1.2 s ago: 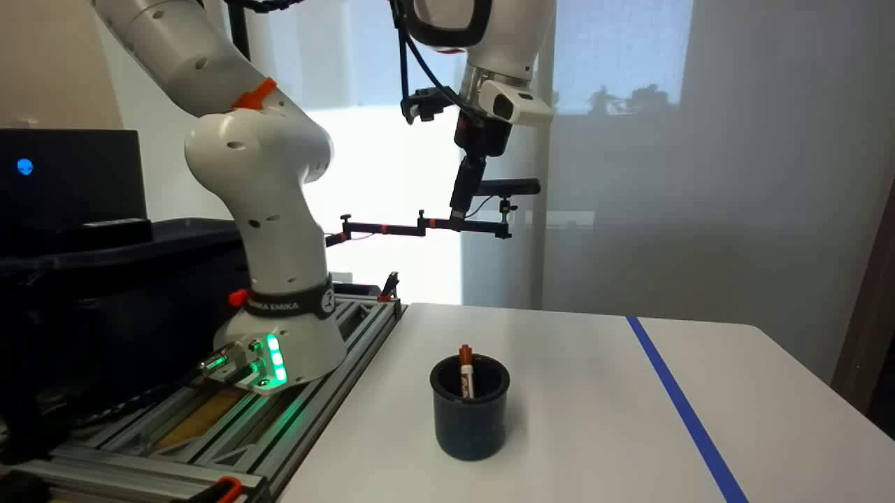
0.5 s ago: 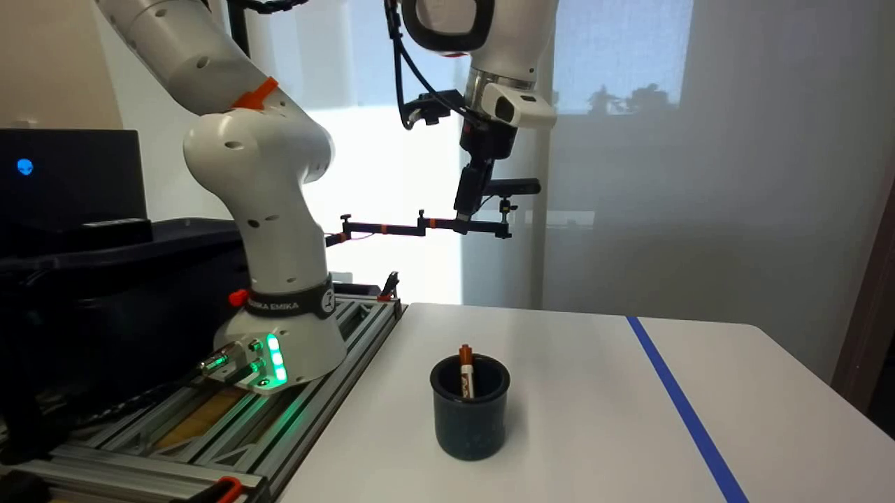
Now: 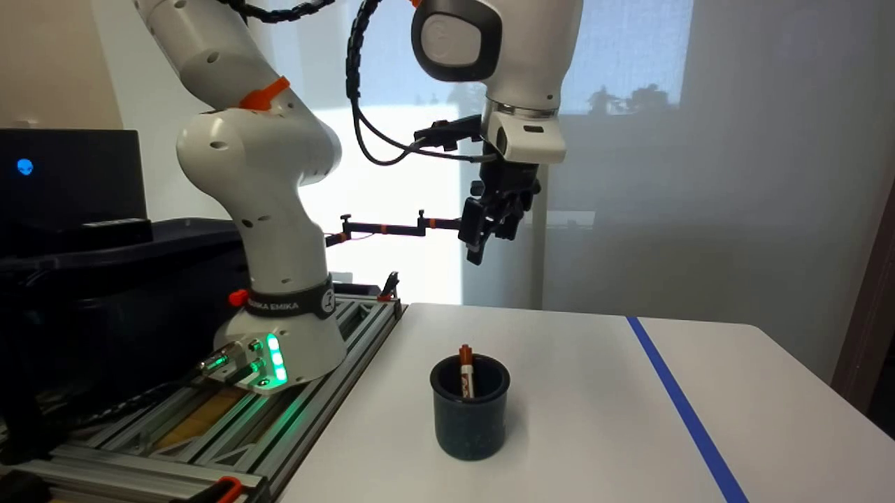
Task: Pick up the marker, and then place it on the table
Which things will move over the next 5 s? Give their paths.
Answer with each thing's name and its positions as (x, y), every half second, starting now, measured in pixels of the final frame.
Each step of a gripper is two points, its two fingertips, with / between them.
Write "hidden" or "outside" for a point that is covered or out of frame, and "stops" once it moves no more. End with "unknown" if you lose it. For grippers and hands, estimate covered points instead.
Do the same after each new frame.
gripper: (474, 263)/(505, 240) (486, 289)/(534, 269) (492, 319)/(554, 309) (486, 334)/(538, 337) (460, 333)/(508, 342) (456, 342)/(497, 349) (448, 362)/(488, 368) (445, 387)/(484, 390) (445, 388)/(481, 390) (462, 387)/(475, 387) (472, 369)/(485, 369)

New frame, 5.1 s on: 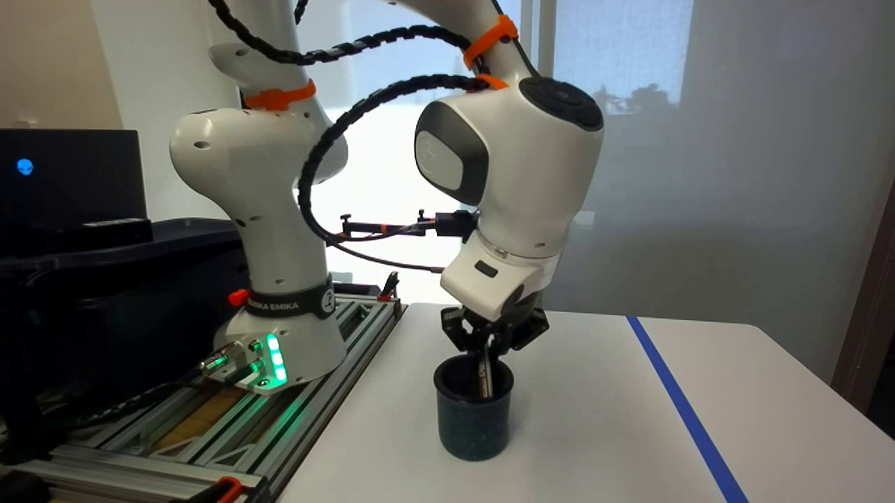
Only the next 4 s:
red and white marker: (485, 381) (528, 324) (577, 336) (578, 378) (563, 419) (563, 424) (580, 425) stops
gripper: (474, 364)/(487, 363) (507, 310)/(521, 309) (568, 318)/(581, 315) (567, 375)/(581, 372) (549, 401)/(562, 399) (541, 400)/(574, 394) (544, 365)/(600, 350) (536, 317)/(581, 294) (520, 276)/(554, 253)

